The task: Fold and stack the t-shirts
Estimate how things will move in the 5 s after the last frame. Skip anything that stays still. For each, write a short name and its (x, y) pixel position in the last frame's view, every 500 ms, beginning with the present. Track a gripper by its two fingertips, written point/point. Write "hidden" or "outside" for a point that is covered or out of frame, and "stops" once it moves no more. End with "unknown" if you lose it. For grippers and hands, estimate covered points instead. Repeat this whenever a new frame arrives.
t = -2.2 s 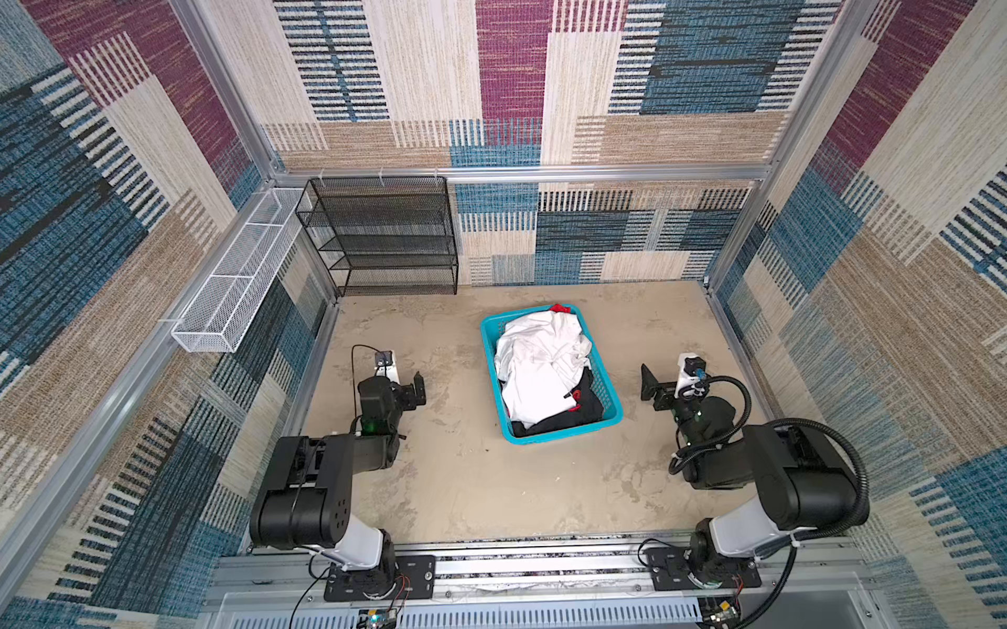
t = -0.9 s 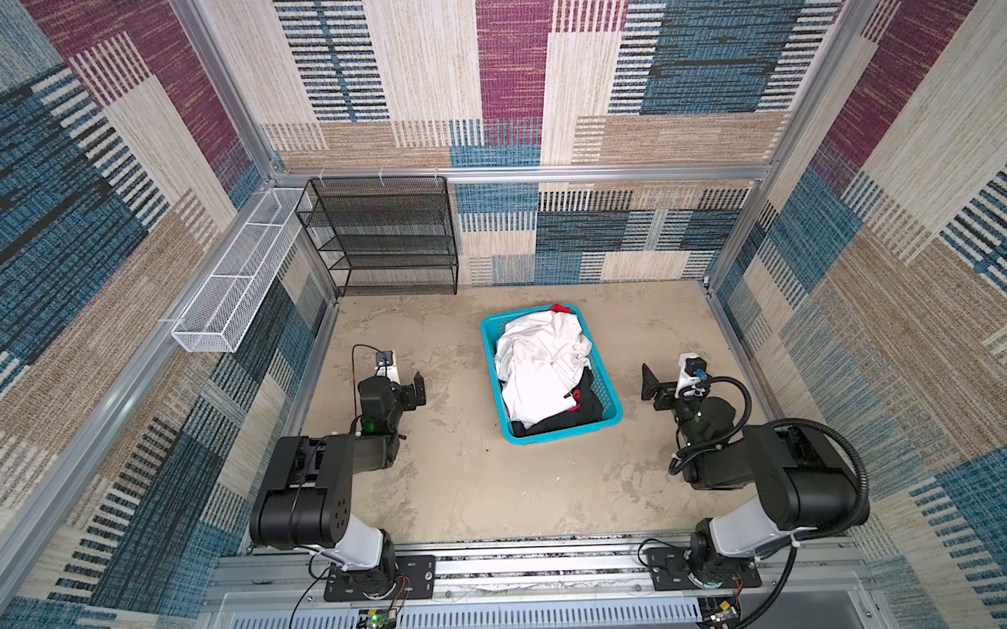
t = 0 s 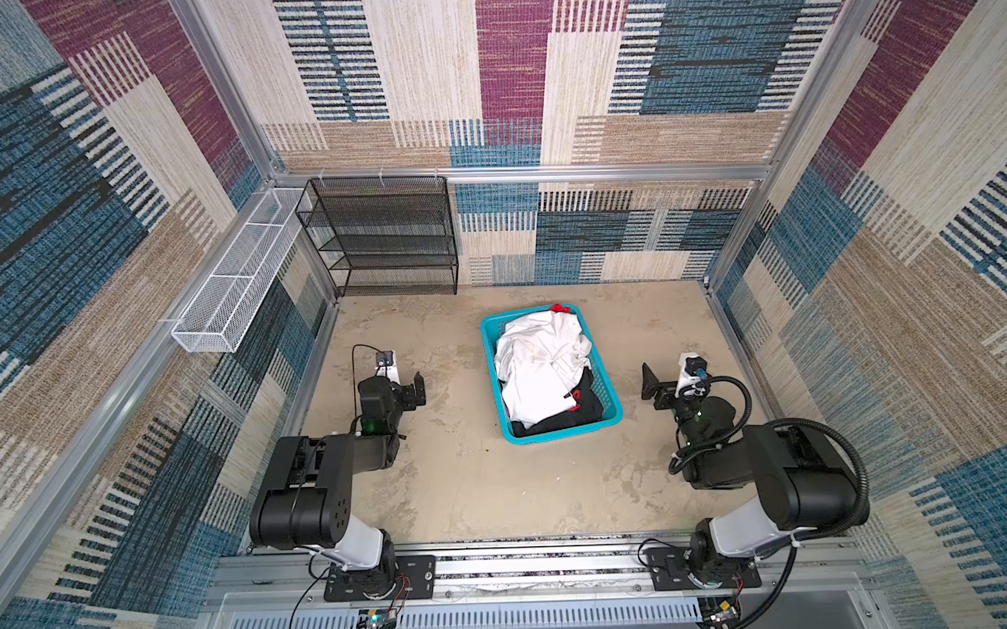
teal laundry basket: (551, 374) (551, 374) (551, 374) (551, 374) (551, 374) (554, 372) (587, 359) (667, 336) (681, 320) (681, 309) (684, 307)
white printed t-shirt: (541, 363) (541, 363) (541, 363) (541, 363) (542, 363) (547, 361) (583, 348) (666, 323) (677, 308) (677, 296) (675, 297)
red t-shirt: (551, 360) (551, 360) (551, 360) (551, 360) (551, 360) (554, 358) (585, 346) (665, 324) (676, 310) (672, 299) (670, 299)
black garment: (568, 409) (568, 409) (568, 409) (568, 409) (568, 409) (572, 407) (606, 392) (681, 364) (697, 345) (700, 331) (703, 329)
left gripper: (419, 371)/(419, 371) (415, 348)/(416, 348) (440, 365)/(441, 367) (468, 403)/(468, 406) (473, 413)/(473, 416) (475, 412)/(475, 415) (476, 409)/(476, 412) (490, 379)/(490, 383) (517, 348)/(517, 351) (531, 336)/(531, 339) (532, 333)/(532, 337)
right gripper: (644, 363)/(645, 363) (652, 336)/(654, 336) (596, 336)/(596, 332) (510, 372)/(508, 357) (486, 393)/(481, 376) (494, 394)/(492, 382) (532, 379)/(531, 374) (612, 347)/(612, 342) (626, 335)/(625, 330) (628, 328)/(626, 323) (631, 302)/(628, 286)

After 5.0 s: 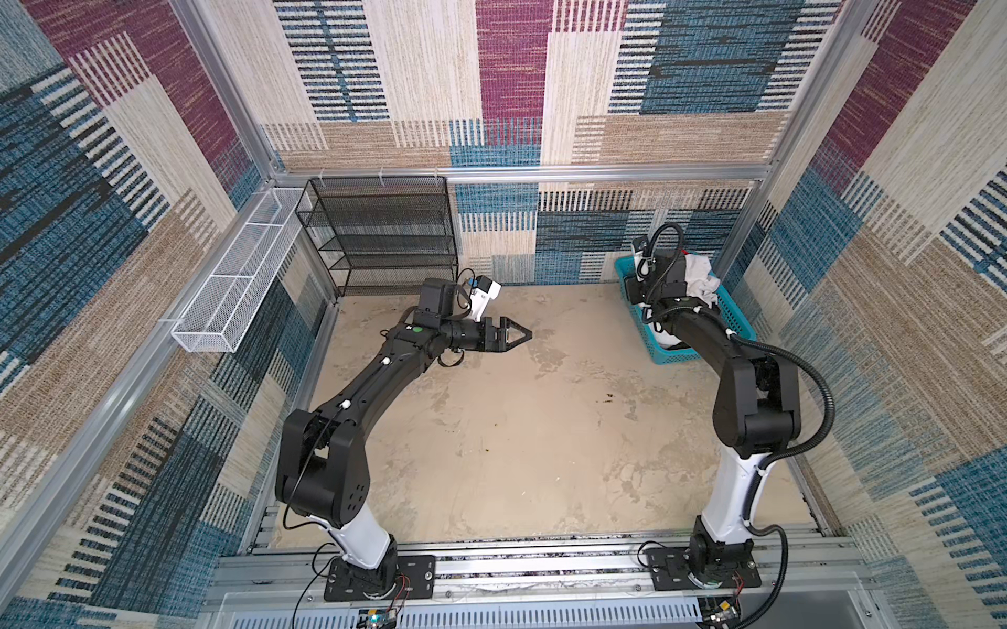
white printed t-shirt: (675, 297) (673, 299) (673, 299) (636, 259) (580, 252) (475, 349) (467, 359) stops
left gripper: (532, 333)/(532, 337) (532, 332)/(532, 335) (532, 332)/(532, 335) (520, 331)/(520, 334) (501, 347)/(501, 350) (462, 414)/(462, 418) (487, 401)/(486, 409) (538, 366)/(534, 384) stops
right gripper: (631, 300)/(628, 283) (659, 297)/(661, 280) (661, 296)/(661, 291) (610, 203)/(611, 198) (546, 160)/(547, 156) (457, 293)/(456, 287) (503, 333)/(499, 320) (584, 384)/(583, 380) (585, 387)/(585, 384) stops

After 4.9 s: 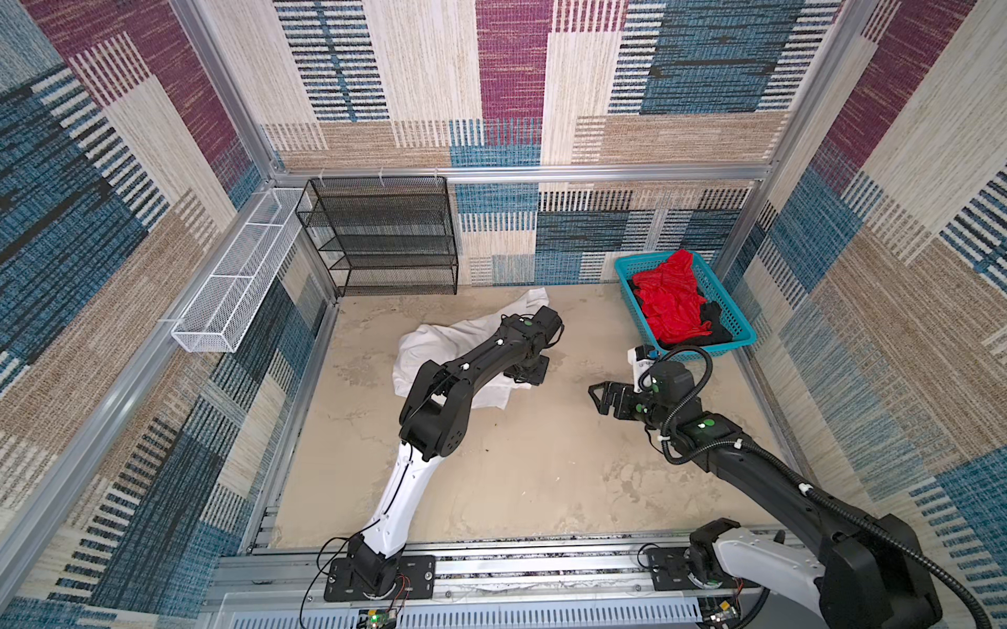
white printed t-shirt: (467, 354) (466, 357) (468, 382) (471, 409) (473, 421) (474, 421) (484, 401) (508, 366) (523, 383) (527, 392) (527, 392)
left gripper: (544, 368)/(538, 384) (536, 361)/(534, 366) (489, 378)/(487, 387) (440, 398)/(438, 410) (418, 416)/(416, 427) (419, 428)/(418, 433) (422, 405)/(421, 408) (430, 369)/(430, 372) (441, 408)/(441, 411) (446, 425)/(446, 429) (446, 427)/(446, 430)
right gripper: (588, 392)/(588, 387) (588, 392)/(588, 387) (560, 379)/(558, 372) (529, 366)/(526, 356) (514, 363)/(510, 352) (515, 365)/(511, 356) (534, 336)/(533, 333) (578, 313)/(578, 310) (598, 367)/(597, 359) (601, 387)/(600, 373) (608, 396)/(606, 381)

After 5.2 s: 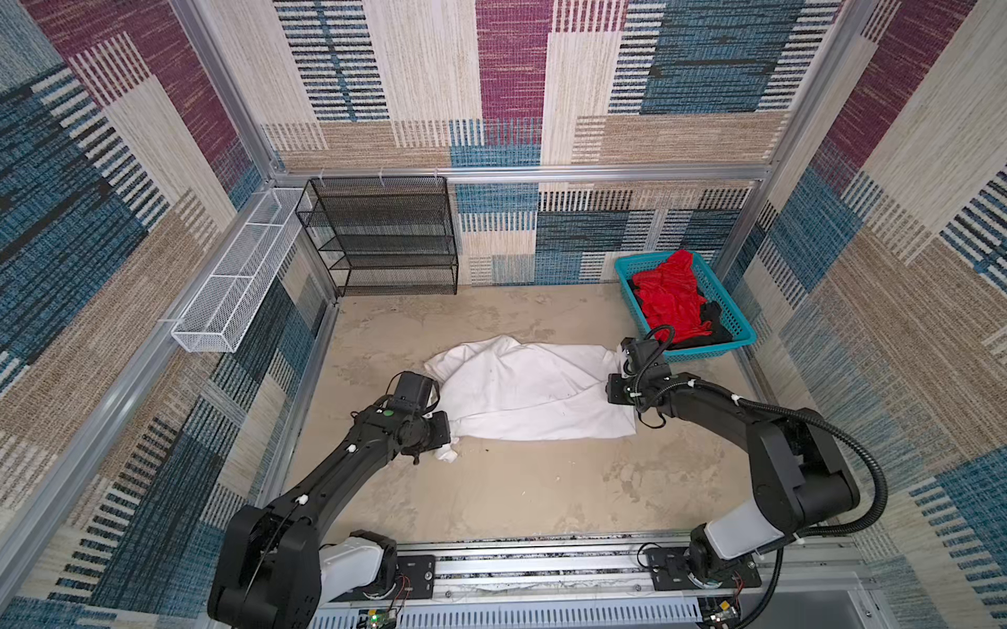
white printed t-shirt: (527, 392) (527, 390) (528, 381) (536, 373) (543, 377) (550, 380) (554, 382) (554, 382) (554, 382) (555, 377) (540, 328)
left gripper: (447, 428)/(447, 431) (447, 427)/(447, 430) (446, 415)/(446, 419) (433, 389)/(433, 393) (458, 402)/(455, 414) (482, 415)/(477, 435) (501, 420)/(495, 443) (509, 420)/(504, 439) (508, 427)/(506, 433) (486, 387)/(485, 391) (369, 292)/(369, 296)
right gripper: (610, 399)/(609, 384) (614, 389)/(614, 385) (628, 351)/(628, 346) (652, 331)/(652, 327) (657, 333)/(657, 330) (662, 335)/(662, 332) (664, 337)/(664, 333) (665, 337)/(665, 333) (666, 337)/(666, 333) (658, 321)/(658, 318) (701, 237)/(702, 233)

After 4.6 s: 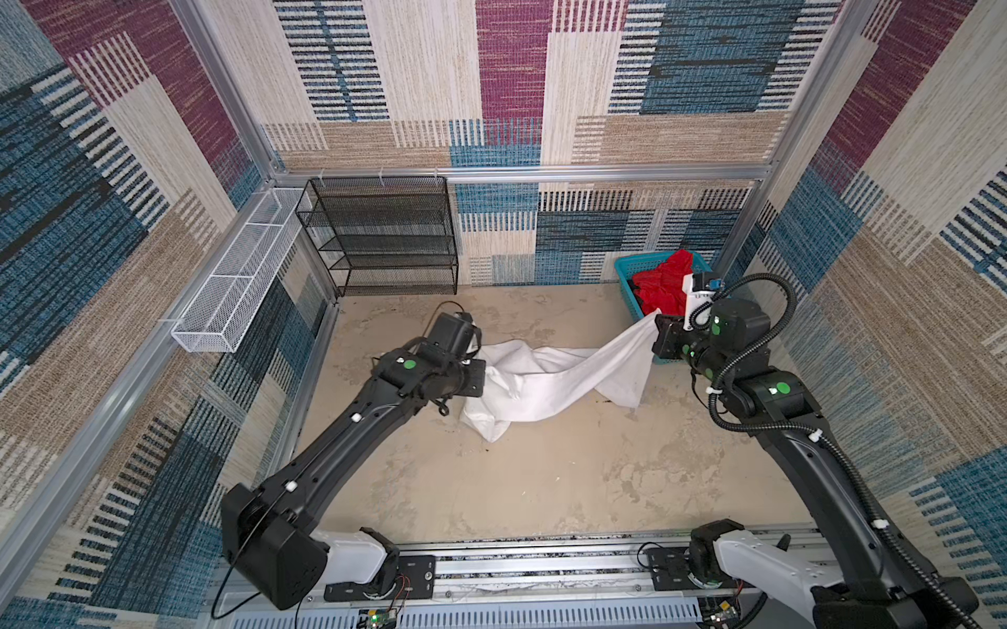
white printed t-shirt: (555, 376) (536, 316) (519, 331) (504, 412) (519, 476) (513, 447) (512, 431) stops
left gripper: (480, 377)/(480, 381) (342, 270)/(342, 274) (296, 227)/(296, 231) (332, 239)/(332, 244) (420, 371)/(420, 374) (424, 336)/(424, 340) (433, 329)/(435, 340) (448, 326)/(452, 341) (466, 317)/(472, 331) (466, 323)/(469, 330) (450, 340)/(454, 353)
right gripper: (656, 318)/(656, 314) (712, 217)/(713, 213) (719, 203)/(720, 198) (683, 264)/(684, 259) (631, 371)/(631, 368) (619, 331)/(619, 328) (598, 334)/(596, 323) (582, 357)/(579, 342) (572, 383)/(569, 370) (571, 393)/(568, 381) (573, 404)/(571, 391)

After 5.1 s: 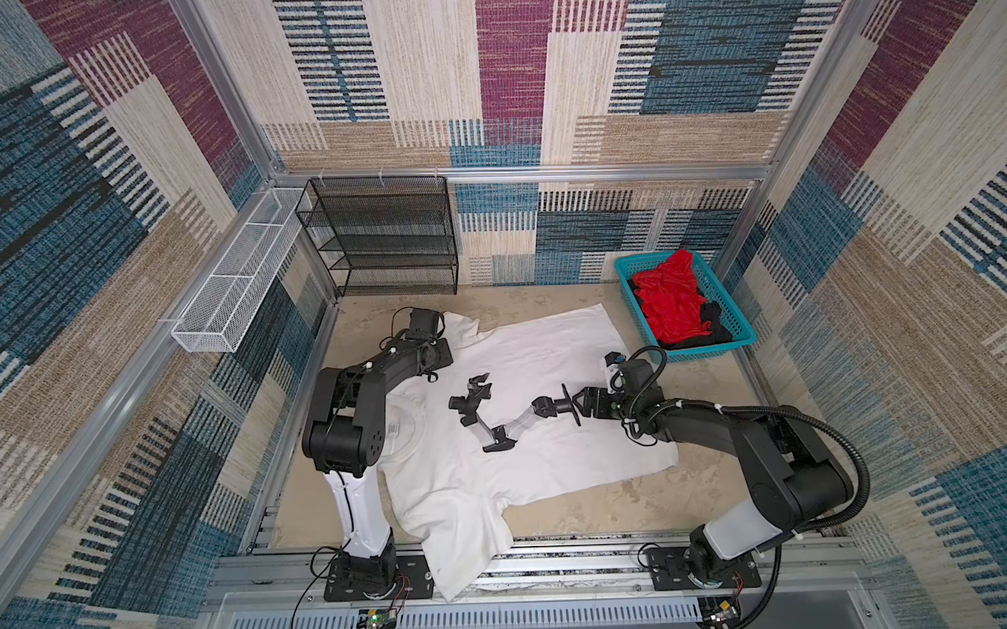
white printed t-shirt: (513, 426) (513, 427) (514, 429) (515, 430) (516, 430) (509, 423) (503, 415) (501, 440) (503, 450) stops
left gripper: (445, 346)/(450, 362) (446, 324)/(451, 338) (443, 312)/(450, 327) (437, 299)/(445, 317) (420, 321)/(431, 338) (417, 349)/(424, 359) (414, 377)/(417, 381) (410, 404)/(412, 407) (410, 354)/(416, 369) (423, 317)/(429, 336) (436, 315)/(440, 330)
right gripper: (574, 407)/(573, 395) (575, 409)/(574, 400) (579, 412)/(577, 407) (580, 411)/(578, 406) (583, 406)/(582, 401) (575, 407)/(574, 402) (566, 409)/(566, 404) (567, 444)/(567, 441) (575, 403)/(575, 392) (585, 377)/(585, 362) (586, 378)/(586, 362)

